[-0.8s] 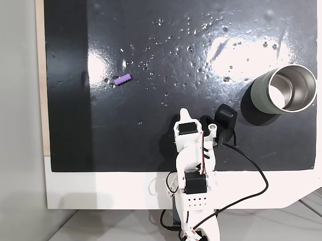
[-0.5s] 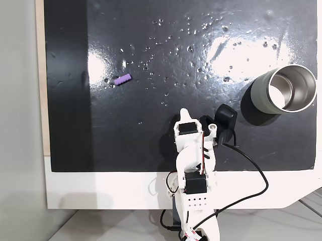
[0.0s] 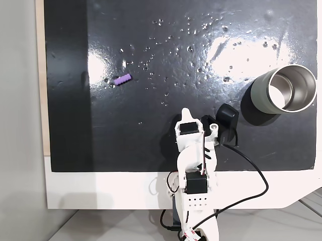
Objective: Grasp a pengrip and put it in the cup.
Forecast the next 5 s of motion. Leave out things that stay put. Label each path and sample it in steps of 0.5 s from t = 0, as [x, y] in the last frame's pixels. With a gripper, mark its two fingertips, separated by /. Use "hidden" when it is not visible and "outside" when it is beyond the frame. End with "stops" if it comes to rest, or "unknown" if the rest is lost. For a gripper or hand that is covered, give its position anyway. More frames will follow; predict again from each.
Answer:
purple pen grip: [122, 79] [122, 79] [122, 79] [122, 79] [122, 79] hidden hidden hidden hidden [266, 104] [267, 100]
gripper: [191, 109]/[191, 109] [182, 90]/[182, 90] [163, 69]/[163, 69] [144, 70]/[144, 70] [133, 79]/[131, 65] [127, 86]/[124, 72] [127, 85]/[127, 83] [134, 82]/[134, 82] [187, 88]/[187, 87] [246, 100]/[246, 100] [303, 94]/[303, 93]

